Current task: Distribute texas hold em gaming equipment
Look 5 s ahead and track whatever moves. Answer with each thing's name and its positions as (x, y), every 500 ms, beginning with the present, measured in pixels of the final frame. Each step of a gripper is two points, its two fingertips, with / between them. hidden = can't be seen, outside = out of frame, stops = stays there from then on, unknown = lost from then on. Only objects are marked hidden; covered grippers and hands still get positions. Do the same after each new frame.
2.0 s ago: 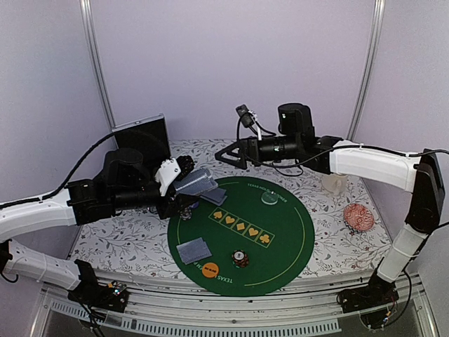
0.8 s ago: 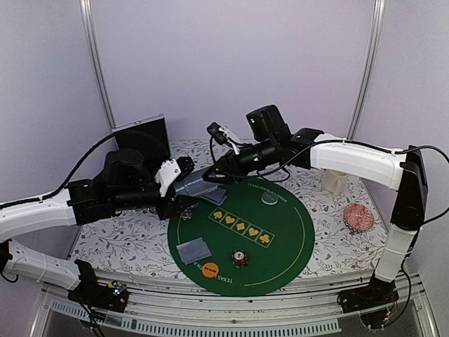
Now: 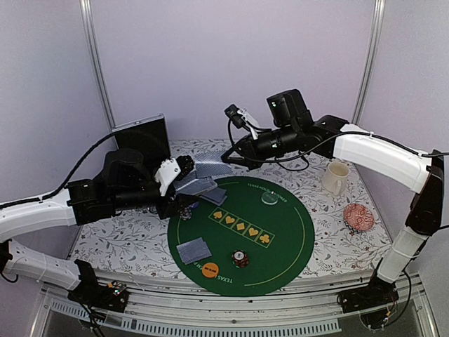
deck of blue-backed cards: (194, 184) (183, 168) (176, 161) (175, 161) (175, 161) (176, 161) (177, 161) (179, 163) (185, 170) stops
red face card: (213, 164) (245, 162) (232, 203) (224, 214) (220, 213) stops
diamond number card: (194, 182) (183, 167) (176, 159) (175, 159) (175, 159) (176, 160) (177, 160) (179, 162) (185, 168) (190, 168) (194, 168)
robot's left gripper: (191, 183)/(199, 199) (177, 168)/(188, 181) (169, 161)/(181, 173) (169, 161)/(181, 173) (169, 162)/(181, 173) (169, 162)/(181, 173) (170, 162)/(182, 174) (172, 164)/(184, 176) (183, 170)/(192, 184) stops
robot's right gripper: (224, 158)/(224, 158) (250, 160)/(250, 160) (238, 200)/(239, 199) (223, 214)/(223, 214) (216, 214)/(217, 214) (219, 212)/(219, 211) (206, 216)/(216, 211) (213, 194)/(235, 187) (204, 157)/(217, 149) (190, 169)/(205, 161) (198, 166)/(206, 161)

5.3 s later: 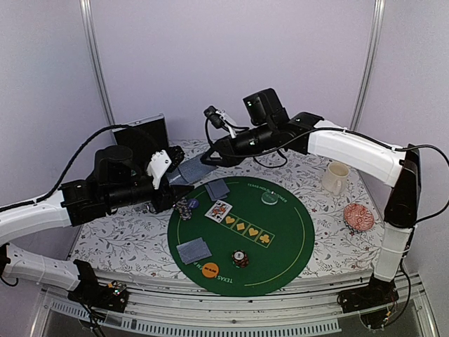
deck of blue-backed cards: (187, 173) (185, 170) (182, 168) (181, 165) (180, 164) (180, 164) (180, 164) (182, 166) (185, 171) stops
diamond number card: (196, 168) (226, 156) (254, 149) (247, 193) (236, 219) stops
red face card: hidden hidden (182, 166) (181, 164) (180, 163) (180, 163) (180, 163) (182, 165) (185, 170) (187, 172) (200, 165)
robot's left gripper: (184, 174)/(193, 188) (184, 173)/(193, 187) (177, 168)/(188, 181) (174, 165)/(185, 177) (174, 165)/(185, 177) (174, 165)/(185, 177) (174, 165)/(185, 177) (176, 166)/(187, 179) (185, 173)/(194, 187) stops
robot's right gripper: (203, 160)/(206, 159) (215, 153)/(215, 153) (260, 144)/(261, 144) (244, 212)/(244, 211) (229, 221)/(229, 221) (226, 222)/(226, 221) (217, 228)/(225, 219) (229, 192)/(249, 179) (195, 159)/(207, 151) (194, 170)/(206, 164) (204, 162)/(206, 161)

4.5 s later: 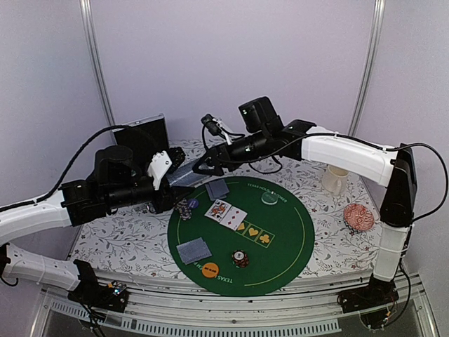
red face card: (187, 172) (201, 164) (230, 163) (257, 194) (250, 223) (250, 225) stops
blue-backed playing card: hidden hidden (186, 171) (185, 170) (184, 169) (184, 169) (184, 169) (187, 172) (189, 175) (191, 176) (202, 170)
robot's right gripper: (195, 169)/(207, 163) (205, 162)/(206, 161) (234, 143)/(235, 143) (264, 191)/(265, 191) (248, 225)/(248, 225) (243, 229)/(244, 229) (236, 236)/(244, 224) (239, 193)/(259, 178) (200, 162)/(213, 156) (197, 176)/(210, 169) (208, 169)/(209, 168)

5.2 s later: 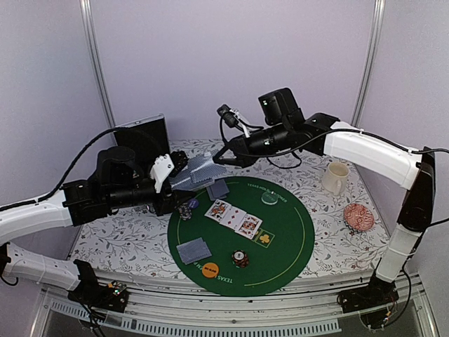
blue-backed playing card: (207, 167) (255, 174) (269, 230) (268, 233) (267, 234) stops
robot's right gripper: (215, 160)/(215, 160) (269, 153)/(270, 153) (272, 226)/(272, 226) (270, 229)/(271, 228) (269, 228)/(270, 227) (266, 228)/(267, 226) (264, 230)/(272, 214) (237, 136)/(254, 121) (190, 182)/(205, 169) (196, 179)/(210, 169) (199, 178)/(208, 171)

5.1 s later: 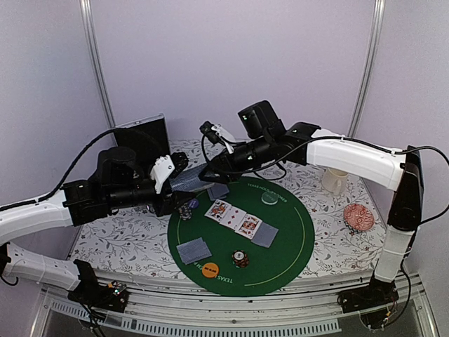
deck of blue-backed cards: (191, 180) (191, 180) (190, 180) (189, 180) (192, 181) (198, 183) (224, 174) (243, 172) (246, 176) stops
black and red triangular marker: hidden hidden hidden hidden hidden hidden hidden (138, 196) (138, 196) (138, 196) (144, 188)
robot's left gripper: (188, 180)/(196, 195) (188, 180)/(196, 195) (189, 180)/(196, 195) (188, 179)/(196, 195) (187, 180)/(194, 196) (184, 174)/(197, 199) (162, 152)/(184, 169) (110, 179)/(128, 170) (124, 199)/(135, 192) (127, 196)/(134, 192) (129, 193)/(132, 191)
robot's right gripper: (200, 178)/(208, 171) (206, 174)/(208, 172) (200, 176)/(207, 169) (194, 180)/(202, 173) (191, 176)/(192, 176) (198, 179)/(199, 179) (229, 166)/(230, 166) (246, 169)/(247, 169) (248, 172)/(249, 172) stops

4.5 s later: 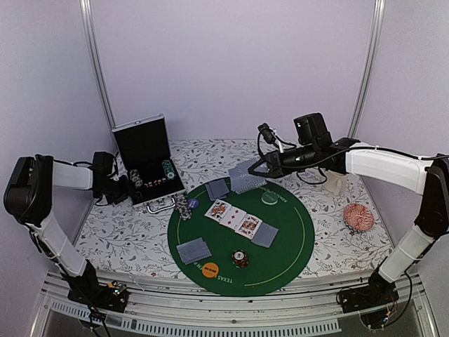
deck of blue-backed cards: (248, 176) (249, 175) (251, 174) (253, 174) (257, 174) (261, 173) (275, 171) (277, 171) (279, 172) (275, 174) (264, 179)
black and red triangular marker: (138, 196) (144, 188) (151, 180) (174, 191) (221, 236) (248, 267) (262, 271) hidden hidden hidden hidden
robot's left gripper: (127, 196)/(134, 192) (129, 193)/(132, 191) (129, 189)/(130, 188) (171, 173)/(172, 173) (214, 226)/(215, 227) (252, 262)/(252, 263) (272, 266)/(273, 267) (263, 264)/(263, 266) (264, 264)/(266, 280) (271, 255)/(274, 282) (234, 174)/(250, 210)
robot's right gripper: (249, 172)/(251, 172) (250, 172)/(251, 172) (251, 171)/(252, 170) (255, 169)/(257, 168) (258, 171)/(259, 170) (263, 168)/(264, 167) (277, 168)/(278, 168) (280, 167)/(282, 167) (283, 168)/(284, 168) (283, 168)/(285, 168) (273, 175)/(274, 175)

